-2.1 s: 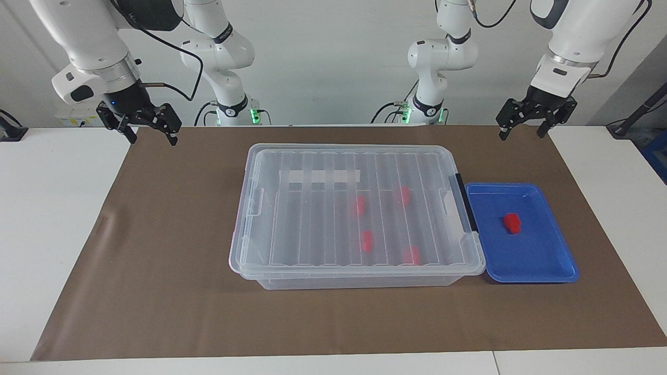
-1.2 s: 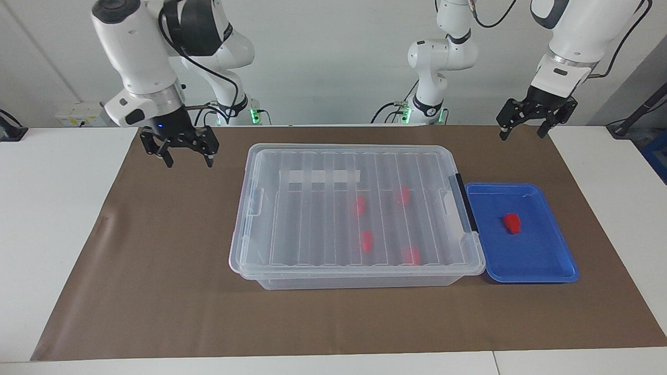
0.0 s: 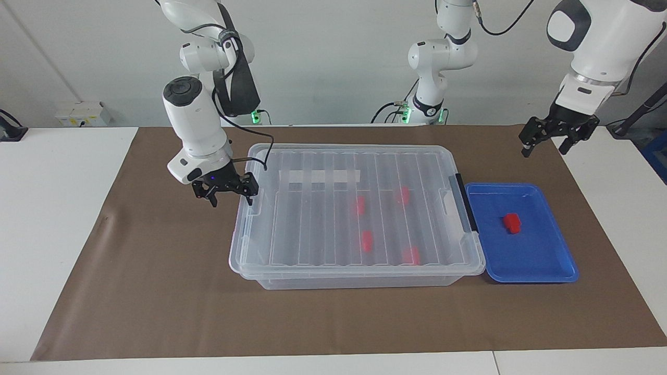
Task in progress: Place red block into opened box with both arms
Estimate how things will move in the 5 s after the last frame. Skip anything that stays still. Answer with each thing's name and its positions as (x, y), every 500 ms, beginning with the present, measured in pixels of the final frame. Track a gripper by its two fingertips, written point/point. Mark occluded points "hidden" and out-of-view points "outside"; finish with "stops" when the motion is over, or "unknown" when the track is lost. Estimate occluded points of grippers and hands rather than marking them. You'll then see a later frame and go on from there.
clear plastic box lid: (354, 209) (335, 210) (308, 210) (290, 208) (276, 208) (269, 208) stops
red block: (512, 223) (512, 223) (512, 223) (512, 223) (515, 224) (523, 215) (506, 187) (455, 198) (427, 210) (418, 223) (415, 227)
robot's left gripper: (527, 154)/(562, 151) (528, 188)/(561, 187) (517, 213)/(546, 211) (503, 223)/(531, 220) (508, 227)/(522, 225) (519, 218)/(529, 216) (495, 186)/(506, 183) (445, 202)/(455, 197) (419, 214)/(429, 210) (412, 228)/(421, 224) (409, 232)/(419, 229)
robot's right gripper: (216, 205)/(249, 203) (195, 206)/(228, 207) (169, 203)/(204, 207) (155, 196)/(189, 202) (140, 192)/(174, 198) (134, 190)/(168, 196) (131, 188)/(165, 194) (131, 162)/(166, 167) (140, 137)/(176, 140) stops

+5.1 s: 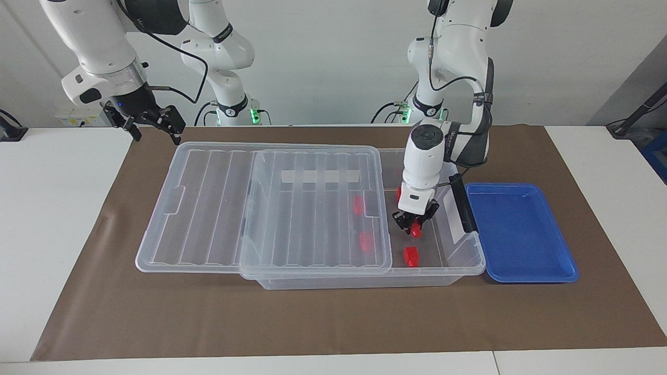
clear plastic box lid: (267, 208) (267, 208) (267, 208) (267, 208) (267, 208) (267, 208) (267, 208) (267, 208) (269, 208) (281, 208) (309, 209)
robot's left gripper: (409, 233)/(418, 229) (409, 233)/(418, 230) (406, 235)/(423, 227) (406, 234)/(428, 223) (417, 217)/(440, 204) (438, 190)/(466, 175) (500, 161)/(535, 152) (517, 137)/(553, 131) (506, 129)/(542, 125) (495, 128)/(530, 127) (496, 126)/(532, 125)
robot's right gripper: (140, 138)/(177, 142) (140, 138)/(177, 142) (140, 138)/(177, 142) (140, 138)/(177, 142) (139, 139)/(176, 143) (143, 142)/(172, 145) (130, 170)/(131, 170) (127, 201)/(128, 201) (149, 209)/(149, 208) (167, 212)/(167, 212) (199, 212)/(200, 212)

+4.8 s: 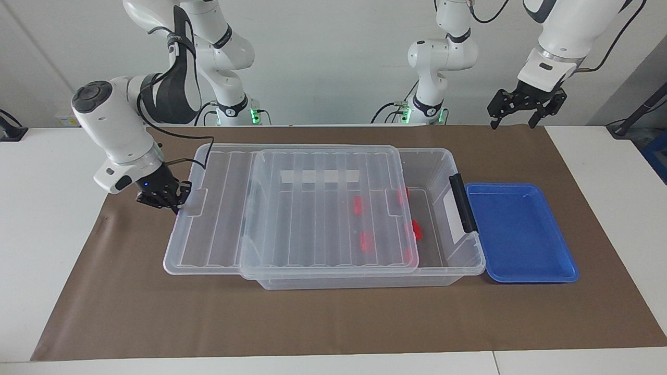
clear plastic box lid: (293, 208) (327, 209) (339, 209) (346, 208) (349, 208) (351, 209) stops
robot's right gripper: (180, 212)/(180, 212) (212, 212)/(213, 212) (225, 211)/(226, 211) (231, 210)/(231, 210) (232, 210)/(232, 210) (235, 210)/(235, 210) (238, 209)/(239, 209) (224, 210)/(224, 210) (180, 179)/(194, 178) (134, 140)/(172, 142) (129, 138)/(167, 141)

